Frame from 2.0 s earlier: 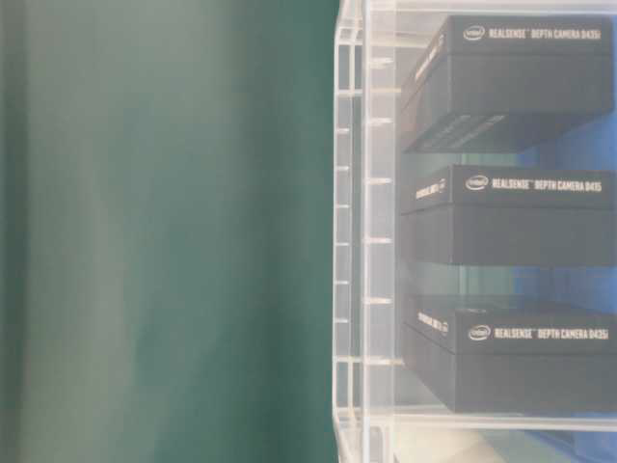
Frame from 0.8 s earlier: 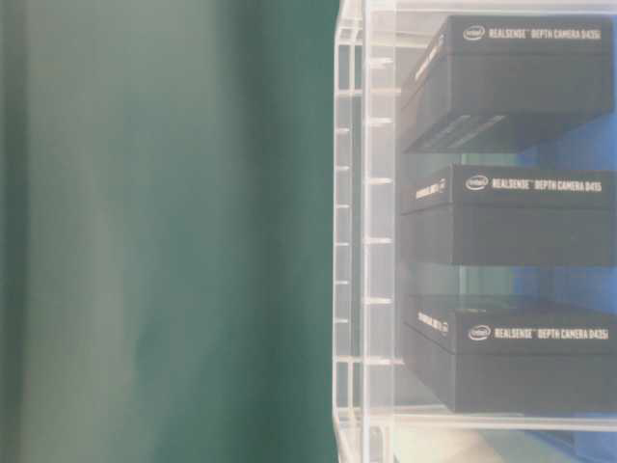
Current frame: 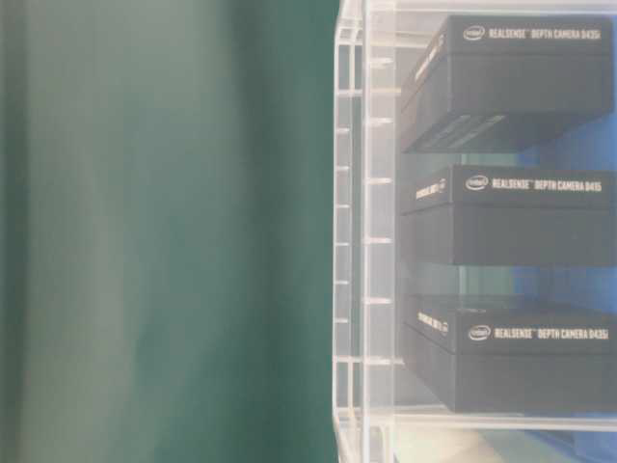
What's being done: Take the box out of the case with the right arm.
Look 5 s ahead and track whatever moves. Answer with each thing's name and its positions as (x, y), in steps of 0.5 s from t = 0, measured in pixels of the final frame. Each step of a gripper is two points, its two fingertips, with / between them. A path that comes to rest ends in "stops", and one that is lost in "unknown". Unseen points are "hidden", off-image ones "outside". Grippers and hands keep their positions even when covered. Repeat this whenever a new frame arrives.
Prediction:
robot's right gripper: outside outside outside outside outside outside outside outside (284, 146)/(291, 36) (294, 284)/(307, 172) (290, 292)/(303, 180)

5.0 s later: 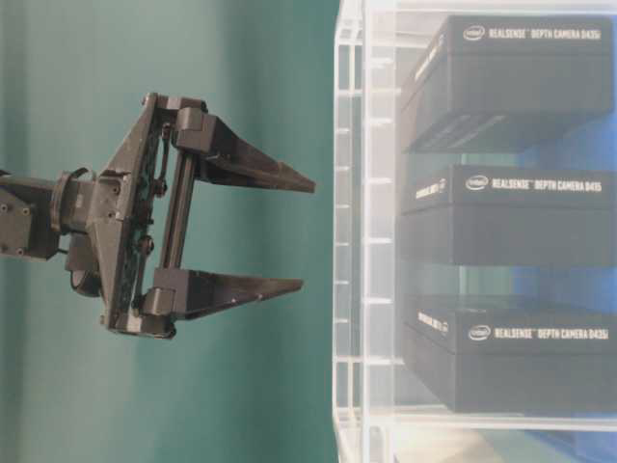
black RealSense D415 box: (506, 215) (506, 215) (506, 215) (506, 215) (506, 215) (506, 215) (506, 215) (506, 216) (506, 216) (507, 213) (487, 213)
robot's right gripper: (290, 292)/(303, 180) (291, 287)/(303, 176) (292, 287)/(303, 175) (292, 287)/(303, 175) (291, 287)/(303, 175) (310, 287)/(319, 175) (390, 281)/(398, 169) (467, 286)/(475, 171) (468, 283)/(475, 172) (470, 256)/(474, 175) (458, 259)/(462, 178)

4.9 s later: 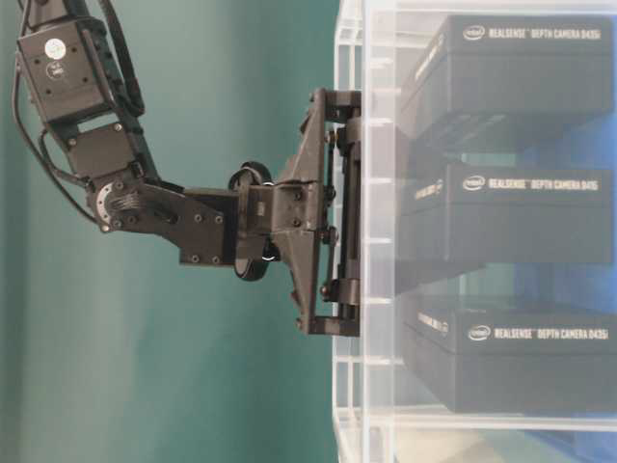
black RealSense D415 box: (503, 214) (376, 205) (250, 205) (212, 193) (209, 190) (209, 190) (209, 190) (202, 195) (168, 181) (129, 140) (131, 117)
robot's right gripper: (463, 261)/(467, 180) (338, 249)/(340, 169) (217, 251)/(222, 169) (198, 236)/(200, 154) (198, 236)/(200, 154) (197, 236)/(199, 154) (198, 236)/(200, 155) (193, 242)/(195, 155) (166, 253)/(173, 140) (118, 228)/(133, 71) (125, 240)/(144, 72)

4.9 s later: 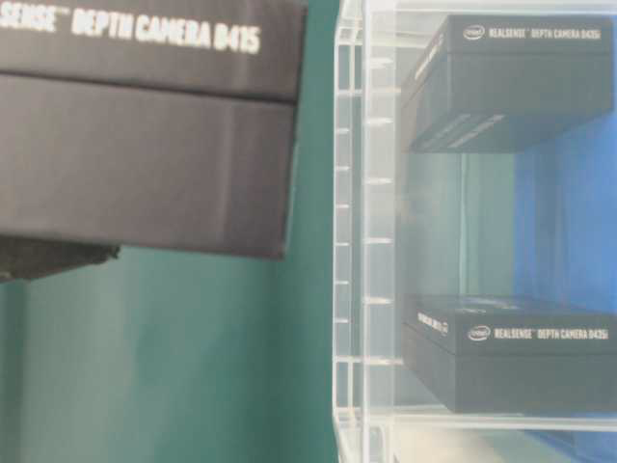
black RealSense D415 box: (101, 118) (281, 114) (443, 124) (577, 142) (591, 176) (596, 187) stops
robot's right gripper: (112, 237)/(132, 70) (269, 246)/(278, 73) (522, 241)/(533, 71) outside outside outside (391, 259)/(401, 41) (410, 195)/outside outside outside outside

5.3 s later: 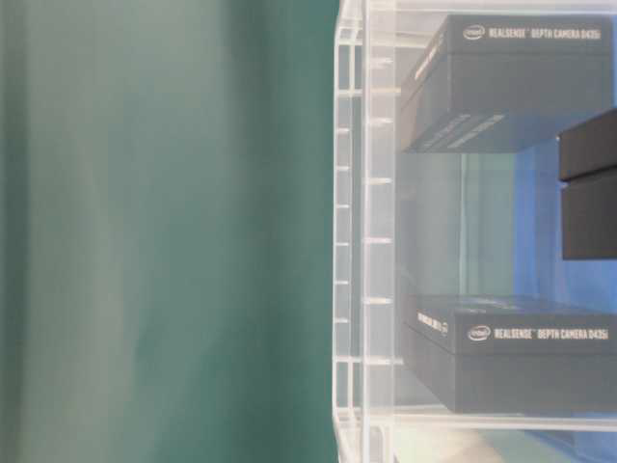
robot's right gripper: outside outside outside (284, 169)/(295, 60) (309, 391)/(330, 274) (313, 413)/(335, 293) (312, 415)/(335, 291) (311, 413)/(334, 290) (311, 413)/(334, 290) (312, 413)/(335, 290) (353, 406)/(368, 284)

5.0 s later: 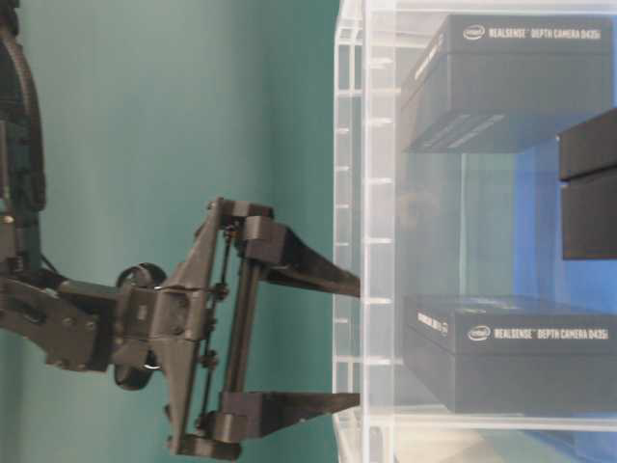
black RealSense D435i box: (508, 353) (508, 353) (508, 349) (508, 351) (508, 349) (506, 340) (476, 336) (335, 334) (216, 325) (181, 318) (183, 318)
robot's right gripper: (353, 406)/(368, 284) (427, 401)/(443, 283) (449, 395)/(465, 278) (469, 402)/(486, 285) (478, 392)/(494, 297) (486, 387)/(500, 302) (455, 374)/(467, 289) (303, 368)/(317, 283) (190, 354)/(207, 269) (175, 350)/(192, 265) (175, 350)/(192, 265)

